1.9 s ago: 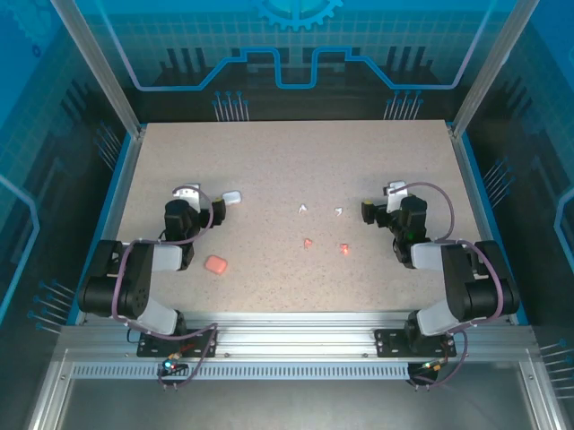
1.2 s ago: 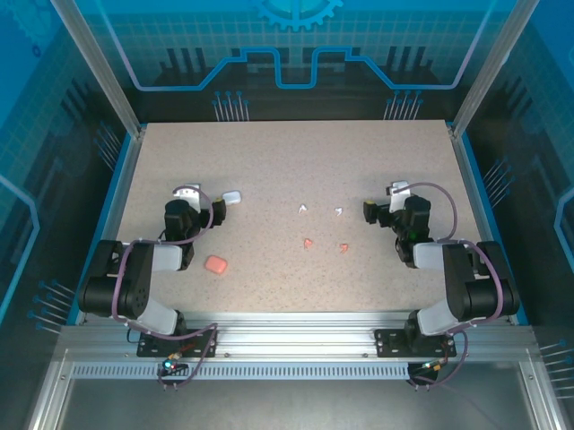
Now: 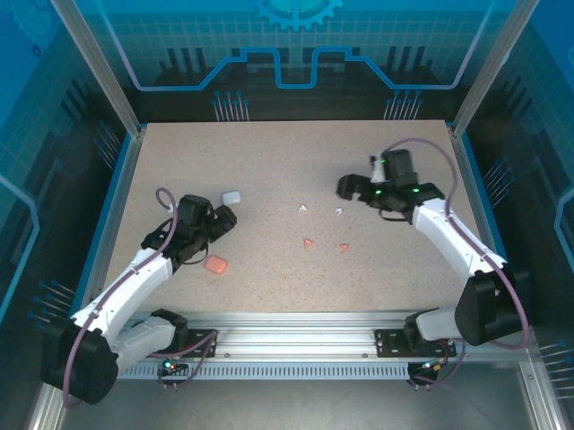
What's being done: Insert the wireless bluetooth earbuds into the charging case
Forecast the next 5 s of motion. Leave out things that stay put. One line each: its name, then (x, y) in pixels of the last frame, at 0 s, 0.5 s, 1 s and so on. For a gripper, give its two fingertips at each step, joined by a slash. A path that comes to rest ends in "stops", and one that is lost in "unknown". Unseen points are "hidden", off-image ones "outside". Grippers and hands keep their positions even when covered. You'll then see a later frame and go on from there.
pink charging case: (216, 264) (216, 264) (233, 267) (247, 269) (248, 269) (248, 269) hidden (268, 245) (267, 245) (268, 246) hidden
robot's left gripper: (202, 236)/(227, 217) (197, 265)/(223, 245) (208, 260)/(233, 243) (236, 263)/(261, 247) (207, 242)/(224, 216) (202, 233)/(215, 206) (204, 225)/(216, 197) (210, 223)/(222, 195) (225, 242)/(237, 215) (220, 234)/(231, 206) (217, 235)/(227, 206)
robot's right gripper: (342, 188)/(369, 196) (302, 216)/(332, 218) (307, 217)/(337, 218) (307, 220)/(338, 221) (273, 264)/(295, 248) (246, 273)/(262, 255) (248, 275)/(259, 262) (260, 255)/(271, 247) (260, 250)/(277, 242) stops

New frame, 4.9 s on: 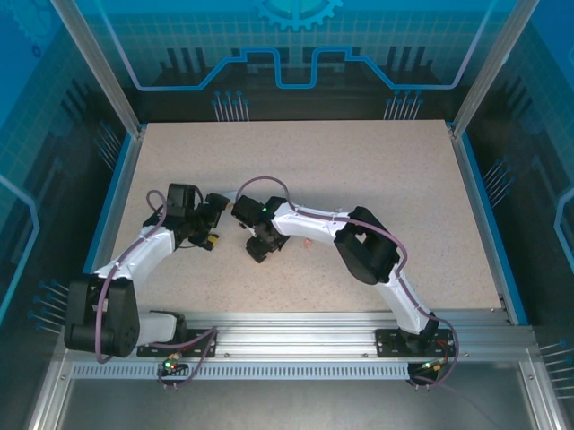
pink charging case: hidden hidden hidden (284, 221) (287, 219) (288, 218) (288, 218) (287, 217) (286, 217) (291, 212) (304, 203)
robot's left gripper: (217, 235)/(227, 207) (217, 231)/(228, 202) (230, 224)/(245, 201) (253, 227)/(266, 210) (271, 213)/(280, 203) (278, 215)/(284, 208) (283, 221)/(287, 215) (283, 223)/(286, 218) (284, 222)/(286, 220) (285, 223)/(287, 221) (279, 207)/(279, 207)
robot's right gripper: (260, 255)/(275, 242) (263, 252)/(273, 244) (276, 242)/(285, 235) (283, 232)/(290, 226) (287, 229)/(293, 223) (288, 227)/(295, 220) (288, 226)/(295, 219) (289, 226)/(295, 219) (289, 225)/(295, 218) (302, 198)/(319, 188) (312, 195)/(331, 192)

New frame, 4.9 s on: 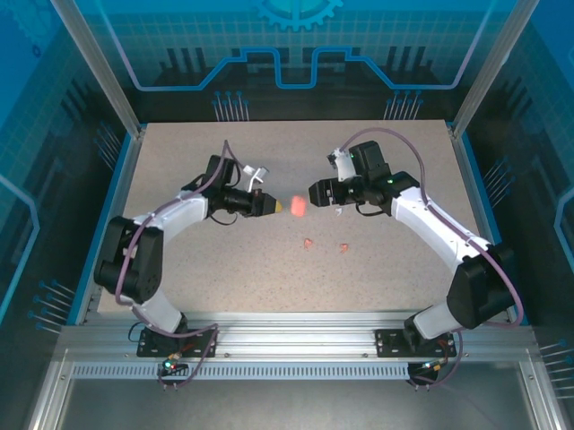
pink charging case: (298, 206) (331, 191) (344, 185) (344, 185) (344, 185) (342, 185) (338, 185) (300, 185) (292, 189) (283, 193) (279, 194)
robot's left gripper: (280, 210)/(281, 210) (275, 199)/(275, 199) (254, 186)/(276, 183) (251, 177)/(274, 173) (251, 177)/(274, 173) (249, 181)/(272, 175) (242, 187)/(264, 176) (261, 210)/(282, 202) (264, 207)/(281, 200) (268, 202)/(281, 196) (272, 198)/(281, 194)
robot's right gripper: (311, 195)/(331, 192) (315, 197)/(335, 198) (339, 168)/(363, 177) (329, 167)/(355, 167) (333, 184)/(357, 181) (335, 187)/(351, 185) (328, 186)/(344, 187) (288, 183)/(303, 188) (276, 190)/(289, 200) (273, 189)/(286, 199) (269, 190)/(282, 201)

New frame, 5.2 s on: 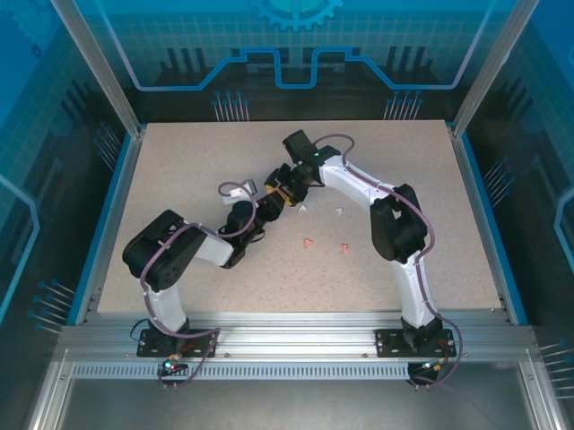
pink charging case: (278, 194) (277, 194) (282, 193) (287, 193) (290, 195) (293, 197) (294, 197) (295, 196) stops
robot's left gripper: (273, 197)/(280, 194) (274, 196)/(278, 194) (276, 190)/(279, 188) (284, 197)/(288, 196) (287, 201)/(290, 201) (291, 200)/(294, 200) (291, 200)/(293, 200) (293, 198)/(295, 198) (292, 199)/(294, 199) (290, 200)/(292, 200) (274, 200)/(288, 198)
robot's right gripper: (269, 189)/(282, 200) (268, 189)/(281, 199) (265, 166)/(286, 187) (321, 166)/(341, 185) (312, 185)/(327, 190) (297, 191)/(310, 191) (312, 196)/(326, 200) (304, 200)/(311, 201) (301, 200)/(306, 201) (299, 200)/(299, 200) (301, 190)/(301, 190)

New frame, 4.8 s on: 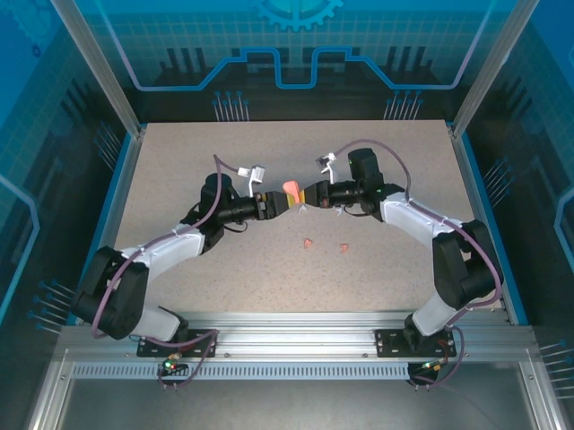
pink charging case: (291, 193) (296, 192) (300, 191) (301, 193) (301, 195) (300, 195) (299, 200) (274, 195) (265, 182) (256, 169) (248, 162)
robot's left gripper: (283, 201)/(293, 200) (269, 165)/(284, 168) (281, 187)/(292, 187) (292, 198)/(299, 197) (295, 199)/(300, 198) (295, 200)/(299, 200) (296, 203)/(297, 203) (272, 200)/(274, 201) (270, 188)/(274, 191) (254, 173)/(259, 175) (250, 167)/(254, 169)
robot's right gripper: (299, 197)/(299, 197) (309, 186)/(309, 186) (312, 186)/(312, 186) (309, 191)/(309, 191) (308, 193)/(308, 193) (308, 193)/(308, 193) (304, 194)/(313, 185) (330, 179)/(347, 177) (319, 215)/(338, 217) (307, 226)/(326, 228) (306, 238)/(323, 241)

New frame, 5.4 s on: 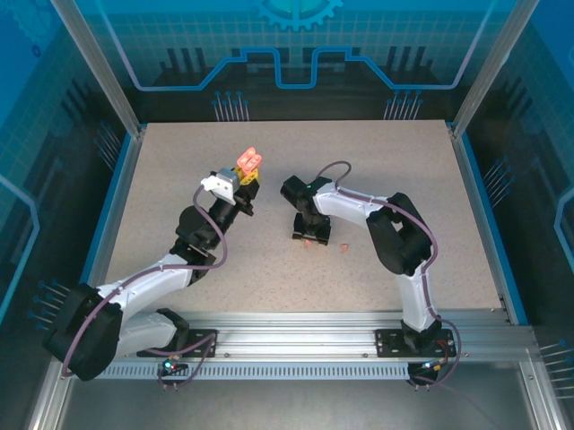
pink charging case: (248, 162) (249, 162) (250, 162) (250, 162) (251, 162) (252, 161) (252, 161) (254, 162) (263, 161) (274, 157) (280, 153)
robot's left gripper: (250, 167)/(254, 169) (251, 168)/(255, 170) (252, 168)/(256, 170) (252, 168)/(256, 170) (253, 168)/(257, 170) (253, 167)/(257, 169) (253, 167)/(258, 170) (254, 167)/(258, 169) (263, 171)/(267, 174) (275, 159)/(279, 163) (281, 158)/(286, 161)
robot's right gripper: (303, 239)/(318, 243) (304, 240)/(315, 243) (304, 240)/(312, 242) (302, 239)/(312, 242) (303, 240)/(312, 242) (302, 240)/(312, 242) (305, 242)/(310, 243) (306, 235)/(311, 236) (320, 178)/(326, 179) (312, 137)/(317, 138) (281, 147)/(286, 145)

